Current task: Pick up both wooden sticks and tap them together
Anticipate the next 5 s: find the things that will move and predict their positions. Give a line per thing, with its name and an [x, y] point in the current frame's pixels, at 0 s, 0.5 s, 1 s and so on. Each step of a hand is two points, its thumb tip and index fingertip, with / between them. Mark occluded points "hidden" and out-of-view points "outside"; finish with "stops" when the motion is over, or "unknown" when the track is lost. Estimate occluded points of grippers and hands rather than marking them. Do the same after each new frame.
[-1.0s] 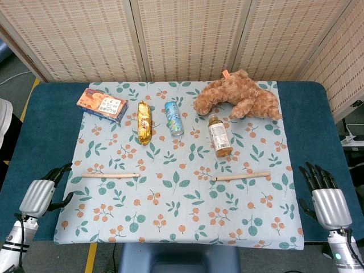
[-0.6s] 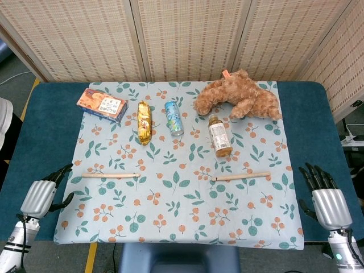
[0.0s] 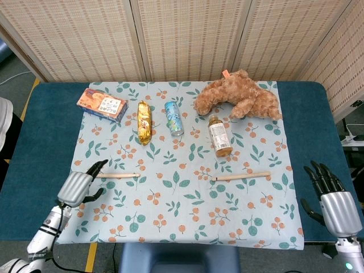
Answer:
wooden drumstick: [111, 176] [111, 176] [111, 176] [107, 184] [106, 185] [102, 176] [95, 167] [91, 165] [88, 165] [86, 167] [85, 166]
wooden drumstick with black ring: [241, 176] [241, 176] [241, 176] [241, 176] [241, 176] [241, 176] [241, 176] [241, 176] [242, 175] [243, 173] [247, 168]
left robot hand: [102, 189]/[107, 160] [126, 186]/[134, 161] [123, 184]/[130, 163] [119, 183]/[120, 172] [118, 180]/[117, 170] [114, 171]/[113, 161] [107, 161]/[106, 151] [104, 158]/[102, 148] [100, 158]/[98, 148] [98, 160]/[96, 150] [96, 160]/[95, 150]
right robot hand: [302, 199]/[304, 167] [304, 201]/[307, 168] [301, 202]/[303, 169] [300, 203]/[301, 170] [299, 203]/[300, 170] [297, 195]/[297, 165] [282, 184]/[277, 166] [261, 180]/[258, 169] [252, 180]/[250, 171] [252, 177]/[252, 169] [256, 172]/[256, 164]

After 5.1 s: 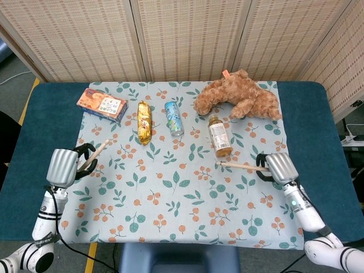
wooden drumstick: [85, 166] [97, 147] [119, 146] [124, 156] [131, 164] [135, 170] [136, 171] [111, 160] [105, 181] [107, 186] [109, 188]
wooden drumstick with black ring: [247, 167] [224, 172] [203, 163] [197, 155] [194, 149] [190, 147] [187, 151] [219, 147] [240, 158] [248, 168] [247, 171]
left robot hand: [96, 160]/[94, 150] [107, 143]/[106, 132] [129, 142]/[127, 129] [133, 152]/[131, 140] [141, 160]/[140, 148] [145, 167]/[145, 155] [147, 167]/[147, 155] [121, 156]/[121, 146] [116, 177]/[117, 166] [119, 184]/[123, 166] [122, 187]/[127, 161]
right robot hand: [257, 171]/[258, 163] [235, 175]/[236, 167] [215, 166]/[216, 158] [209, 159]/[210, 151] [206, 153]/[208, 145] [202, 152]/[203, 144] [200, 156]/[201, 148] [230, 152]/[232, 144] [248, 162]/[248, 155] [256, 167]/[254, 157] [260, 167]/[255, 151]

